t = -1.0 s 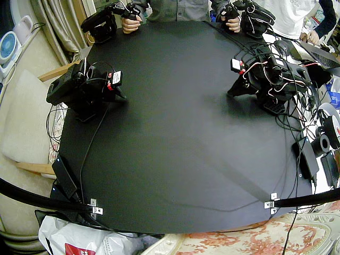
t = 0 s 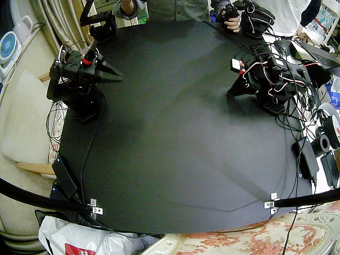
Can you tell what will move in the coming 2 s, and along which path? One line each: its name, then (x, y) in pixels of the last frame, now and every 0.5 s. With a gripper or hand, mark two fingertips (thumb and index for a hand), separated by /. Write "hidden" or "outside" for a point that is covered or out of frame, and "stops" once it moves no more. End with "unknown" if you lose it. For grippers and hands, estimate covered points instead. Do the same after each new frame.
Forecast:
left gripper: (123, 80)/(123, 76) outside outside outside (112, 16)/(111, 13)
bystander's hand: (295, 35)/(294, 39) (295, 34)/(294, 37) (296, 35)/(296, 39) (298, 36)/(300, 41) (299, 37)/(303, 43)

